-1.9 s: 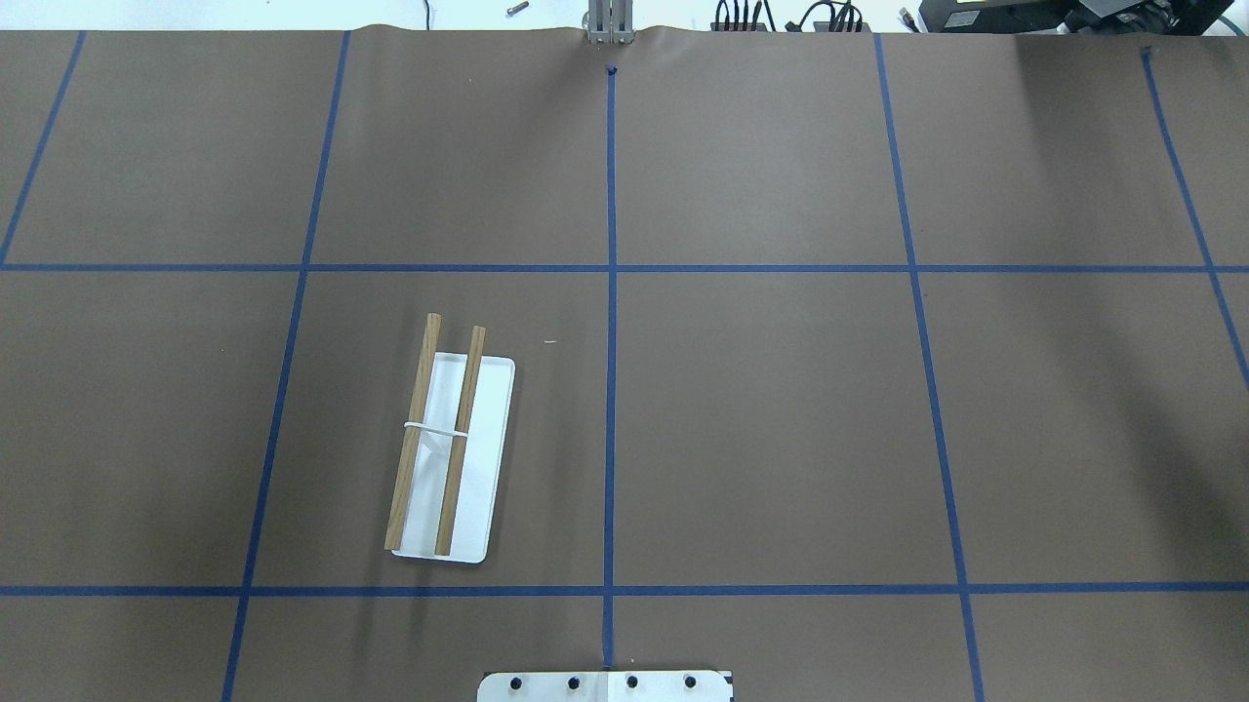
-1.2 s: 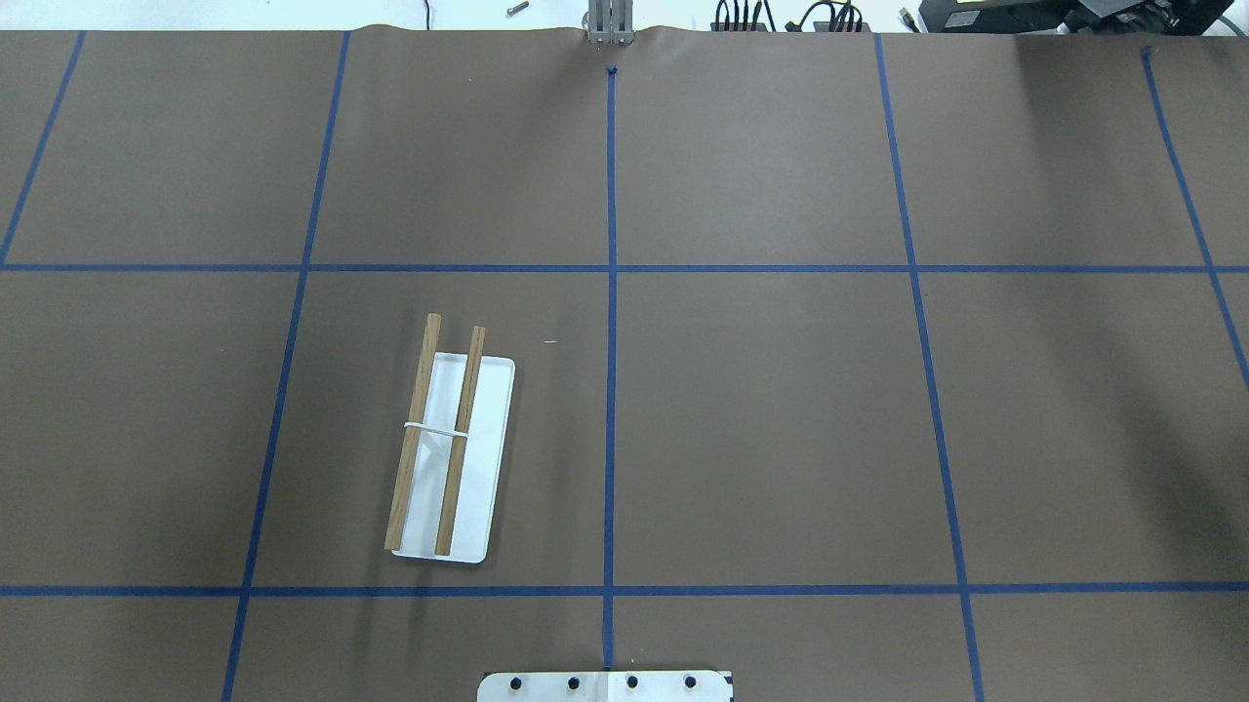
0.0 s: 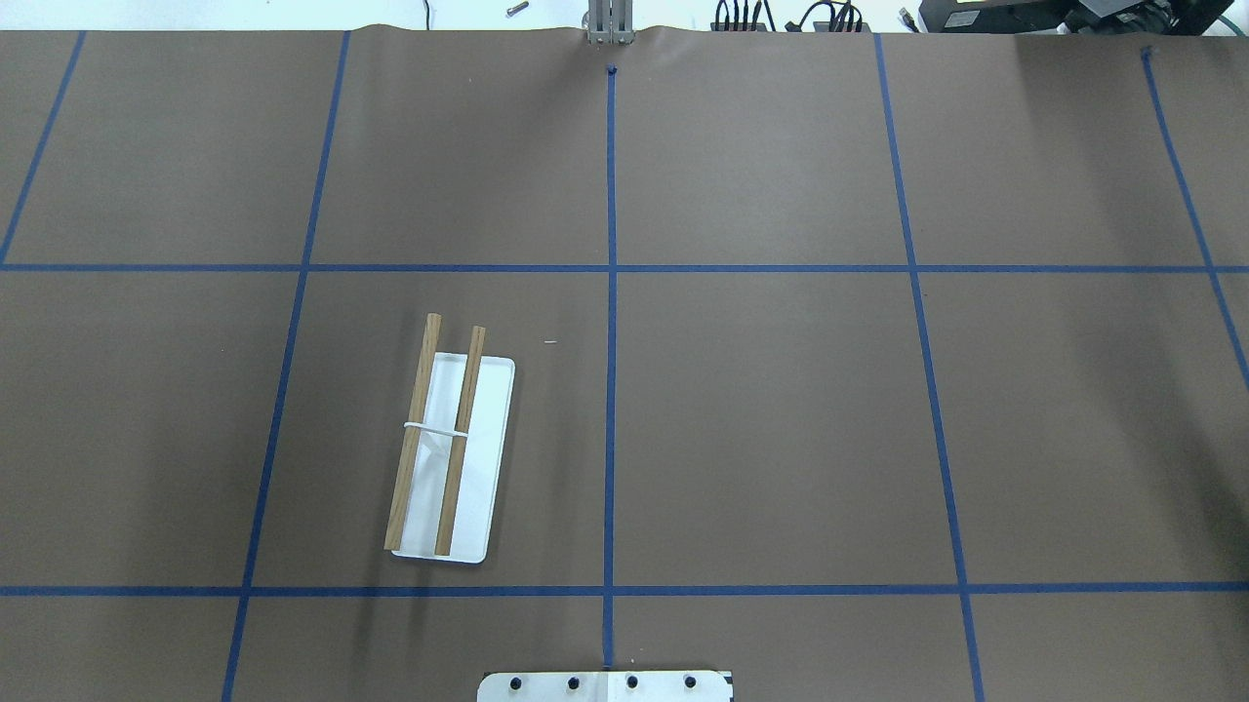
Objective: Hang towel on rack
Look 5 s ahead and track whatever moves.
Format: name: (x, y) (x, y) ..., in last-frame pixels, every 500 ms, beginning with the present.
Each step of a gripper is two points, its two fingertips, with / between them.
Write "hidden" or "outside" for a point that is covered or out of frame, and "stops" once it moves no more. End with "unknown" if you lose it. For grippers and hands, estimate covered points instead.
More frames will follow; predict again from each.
blue towel: hidden hidden hidden hidden hidden hidden (1220, 342) (1150, 225) (975, 171) (840, 181) (712, 216)
robot's left gripper: outside outside outside outside outside outside outside outside outside (66, 103)/(144, 98) (280, 165)/(351, 122)
robot's right gripper: outside outside outside outside outside outside outside (1210, 191)/(1211, 191) (1027, 123)/(1027, 123) (869, 142)/(869, 141) (727, 181)/(727, 181)

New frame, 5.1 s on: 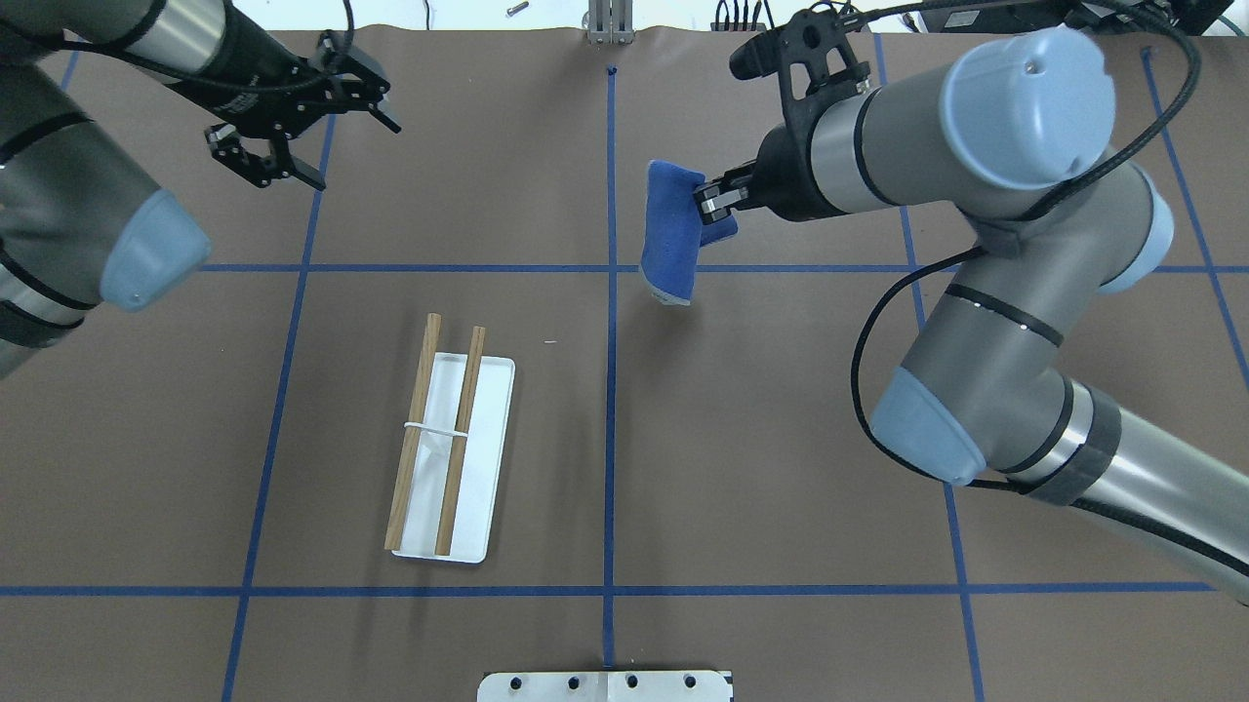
blue towel: (677, 230) (611, 272) (575, 298) (567, 308) (559, 316) (558, 317) (568, 321) (569, 319) (552, 328) (551, 366) (527, 409)
robot's left gripper: (326, 183)/(396, 132) (436, 238)/(502, 179) (475, 268)/(537, 215) (498, 272)/(549, 230) (502, 275)/(552, 234) (513, 280)/(552, 249) (535, 268)/(538, 266) (537, 267)/(538, 266) (538, 267)/(540, 266) (524, 317)/(526, 316) (504, 368)/(506, 367)
robot's right gripper: (700, 196)/(700, 196) (622, 242)/(622, 242) (586, 262)/(586, 262) (572, 274)/(573, 274) (567, 281)/(568, 281) (565, 280)/(565, 280) (567, 279)/(567, 279) (572, 268)/(573, 268) (589, 248)/(651, 220) (679, 212)/(756, 187) (772, 208)/(846, 186)

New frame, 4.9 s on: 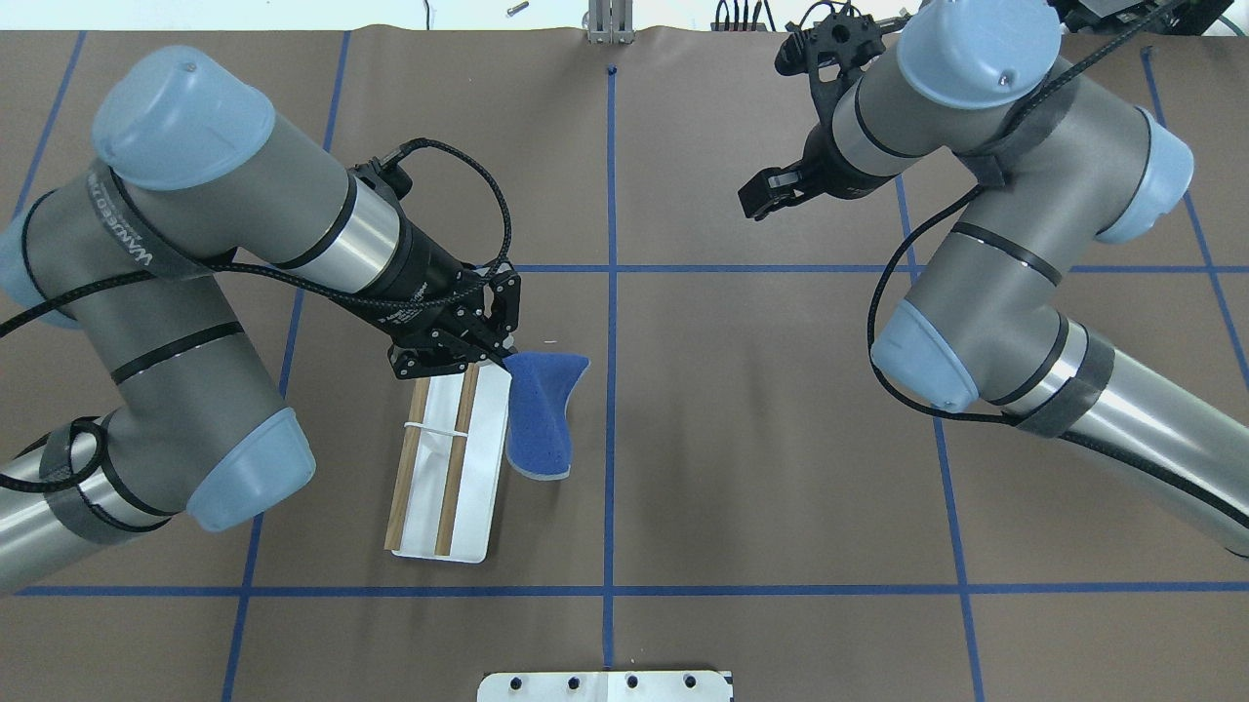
blue towel: (543, 411) (486, 404) (465, 395) (440, 378) (436, 373) (451, 376) (461, 378) stops
robot's left gripper: (512, 360)/(514, 359) (455, 360)/(456, 359) (385, 345)/(386, 344) (325, 329)/(327, 328) (314, 330)/(320, 327) (269, 326)/(342, 297) (164, 263)/(251, 260) outside/(66, 198) outside outside outside
robot's right gripper: (756, 211)/(831, 189) (796, 205)/(869, 182) (812, 206)/(883, 182) (834, 199)/(905, 176) (870, 192)/(941, 167) (923, 171)/(993, 146) (1046, 154)/(1116, 133) (1204, 174)/outside outside outside outside

